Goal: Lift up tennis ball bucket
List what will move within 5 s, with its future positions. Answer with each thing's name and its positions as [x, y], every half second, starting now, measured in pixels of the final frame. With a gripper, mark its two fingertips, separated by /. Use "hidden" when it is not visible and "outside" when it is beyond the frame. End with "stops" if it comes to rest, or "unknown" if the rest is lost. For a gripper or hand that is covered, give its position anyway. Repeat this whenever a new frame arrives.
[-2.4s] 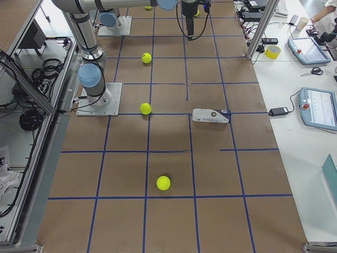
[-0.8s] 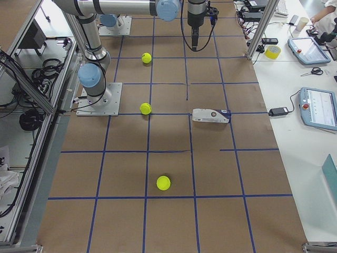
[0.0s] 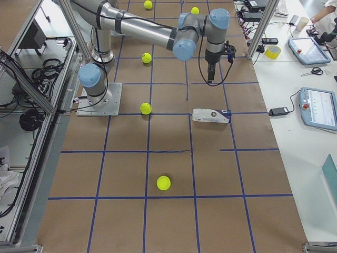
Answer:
white tennis ball can: [211, 115] [211, 115] [211, 115] [211, 115] [211, 115] [211, 115] [212, 115] [213, 110] [216, 91] [212, 73] [204, 56]
robot's right gripper: [213, 81]/[213, 93] [216, 98]/[217, 110] [216, 105]/[217, 117] [214, 110]/[215, 122] [212, 111]/[213, 123] [212, 112]/[212, 123] [212, 113]/[213, 122] [213, 110]/[214, 118] [215, 88]/[219, 95] [210, 63]/[216, 68] [201, 46]/[209, 49]

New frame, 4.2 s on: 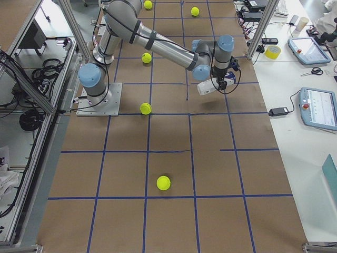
white tennis ball can: [216, 84] [209, 67] [201, 49] [195, 40] [191, 39] [187, 39] [186, 39] stops
robot's right gripper: [213, 78]/[219, 85] [207, 55]/[215, 59] [197, 43]/[206, 45] [187, 40]/[196, 40] [182, 39]/[191, 38] [182, 40]/[191, 38] [181, 41]/[191, 40] [180, 41]/[191, 40] [181, 40]/[192, 39] [183, 34]/[195, 35] [184, 29]/[197, 33]

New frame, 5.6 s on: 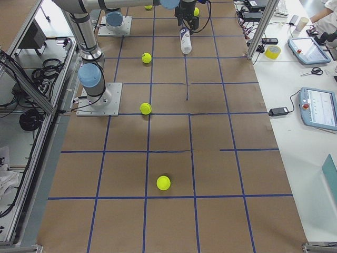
white tennis ball can: [185, 41] [185, 41] [185, 41] [186, 41] [186, 41] [186, 41] [190, 35] [193, 29] [198, 25] [201, 25] [201, 26]
robot's left gripper: [182, 3]/[184, 4] [184, 15]/[187, 15] [185, 23]/[186, 22] [184, 29]/[186, 28] [183, 32]/[184, 32] [185, 32]/[185, 32] [190, 26]/[191, 26] [195, 18]/[195, 18] [199, 15]/[199, 15] [201, 20]/[201, 20] [199, 18]/[200, 23]
robot's right gripper: [180, 26]/[191, 34] [181, 23]/[186, 32] [178, 25]/[179, 35] [177, 25]/[177, 35] [178, 25]/[178, 34] [181, 24]/[181, 33] stops

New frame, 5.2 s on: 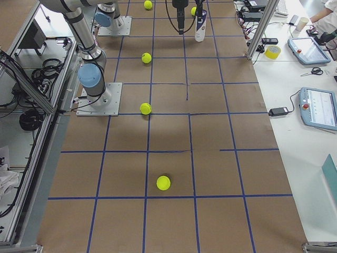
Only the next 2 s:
robot's left gripper: [198, 16]/[199, 22] [195, 6]/[196, 13] outside/[194, 0] outside outside

